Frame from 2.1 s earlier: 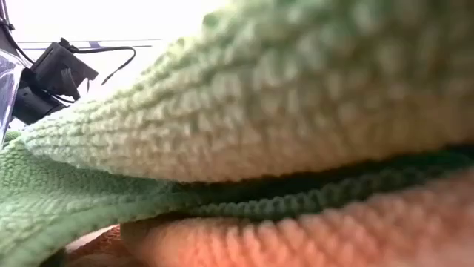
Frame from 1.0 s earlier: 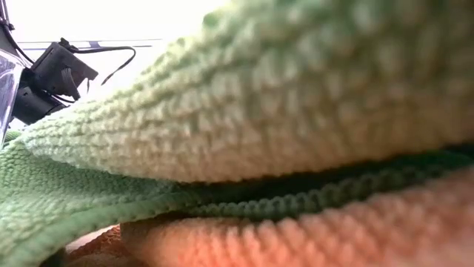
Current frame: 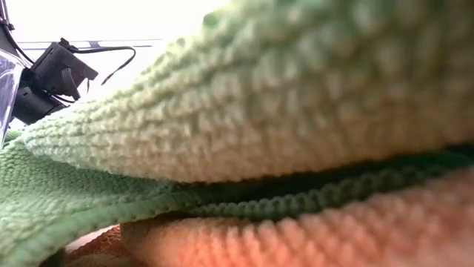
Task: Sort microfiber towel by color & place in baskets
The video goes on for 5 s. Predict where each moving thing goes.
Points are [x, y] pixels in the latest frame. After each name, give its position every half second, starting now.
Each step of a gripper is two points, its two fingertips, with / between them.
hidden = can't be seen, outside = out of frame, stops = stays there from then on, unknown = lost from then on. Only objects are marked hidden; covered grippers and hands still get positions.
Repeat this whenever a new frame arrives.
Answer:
robot's left gripper: [138, 173]/[139, 172] [138, 173]/[139, 172] [138, 173]/[139, 172] [138, 173]/[139, 172] [139, 172]/[139, 171] [151, 160]/[152, 158] [172, 140]/[173, 137] [195, 110]/[196, 104] [218, 61]/[217, 54] [227, 23]/[226, 15] [200, 21]/[198, 14]
robot's right gripper: [373, 70]/[370, 77] [373, 70]/[370, 77] [373, 71]/[370, 77] [370, 70]/[367, 75] [367, 74]/[366, 80] [366, 75]/[365, 81] [367, 75]/[365, 81] [367, 75]/[366, 82] [377, 75]/[377, 79] [374, 56]/[372, 60] [378, 49]/[376, 51]

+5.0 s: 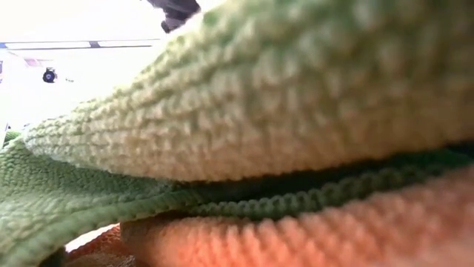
robot's left gripper: [200, 21]/[198, 14] [183, 32]/[181, 26] [185, 40]/[184, 35] [180, 39]/[179, 34] [176, 34]/[174, 29] [171, 32]/[168, 27] [170, 32]/[168, 27] [170, 32]/[168, 27] [174, 29]/[172, 24] stops
robot's right gripper: [378, 49]/[376, 51] [409, 57]/[406, 59] [392, 77]/[390, 75] [395, 85]/[393, 83] [408, 79]/[405, 82] [415, 94]/[412, 96] [437, 116]/[428, 116] [425, 137]/[418, 135] [434, 154]/[425, 150] [432, 162]/[426, 159] [424, 154]/[424, 154]

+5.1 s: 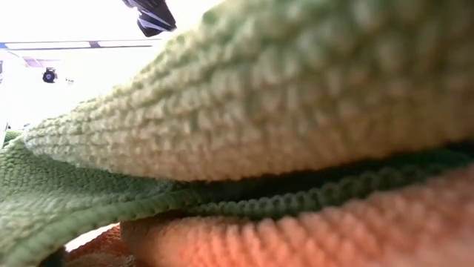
robot's left gripper: [175, 28]/[173, 23] [175, 28]/[173, 23] [170, 33]/[167, 28] [165, 37]/[162, 33] [165, 37]/[161, 33] [172, 31]/[170, 26] [175, 26]/[173, 21] [174, 27]/[172, 22] [160, 28]/[157, 22] [144, 55]/[141, 50] [155, 59]/[152, 56]
robot's right gripper: [425, 146]/[424, 146] [394, 87]/[394, 87] [378, 45]/[378, 45] outside outside outside outside outside [398, 3]/[399, 7] [344, 52]/[347, 51] [340, 68]/[342, 67]

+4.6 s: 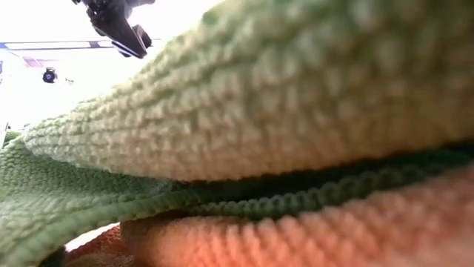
robot's left gripper: [147, 56]/[143, 52] [158, 60]/[155, 57] [182, 39]/[181, 35] [187, 20]/[187, 16] [186, 22]/[186, 18] [189, 28]/[189, 24] stops
robot's right gripper: [342, 57]/[344, 56] [341, 72]/[343, 70] [362, 101]/[363, 98] [356, 133]/[357, 130] [354, 115]/[356, 113] [348, 127]/[351, 127] [353, 139]/[357, 139] [361, 162]/[366, 160] [360, 168]/[365, 166] [361, 167]/[362, 167] [347, 150]/[347, 150]

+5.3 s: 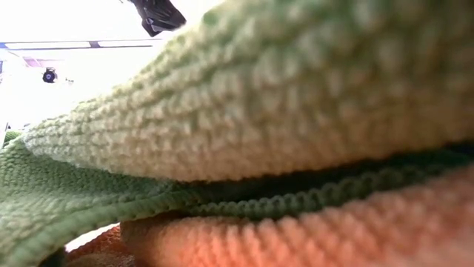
robot's left gripper: [188, 29]/[188, 26] [188, 32]/[188, 29] [189, 30]/[189, 27] [200, 23]/[200, 18] [208, 34]/[207, 28] [212, 31]/[210, 19] [219, 25]/[218, 13] [219, 24]/[218, 12] [219, 23]/[218, 12] [219, 18]/[219, 18] [219, 18]/[219, 18]
robot's right gripper: [326, 118]/[326, 118] [306, 79]/[306, 79] [285, 50]/[285, 50] [255, 39]/[255, 39] [242, 44]/[242, 44] [244, 36]/[244, 36] [243, 18]/[243, 18] [229, 3]/[229, 3] [226, 1]/[226, 1] stops

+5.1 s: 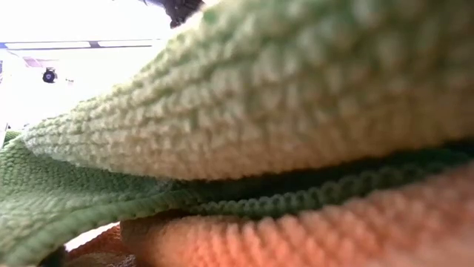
orange microfiber towel: hidden hidden [182, 21] [137, 21] [94, 31] [53, 48] [12, 65] hidden hidden hidden hidden
robot's left gripper: [219, 18]/[219, 18] [216, 22]/[216, 22] [182, 19]/[182, 19] outside outside outside outside outside outside outside outside
robot's right gripper: [225, 0]/[229, 5] [226, 2]/[233, 9] [251, 22]/[257, 24] [259, 35]/[264, 36] [263, 39]/[269, 40] [276, 46]/[281, 45] [292, 50]/[296, 49] stops

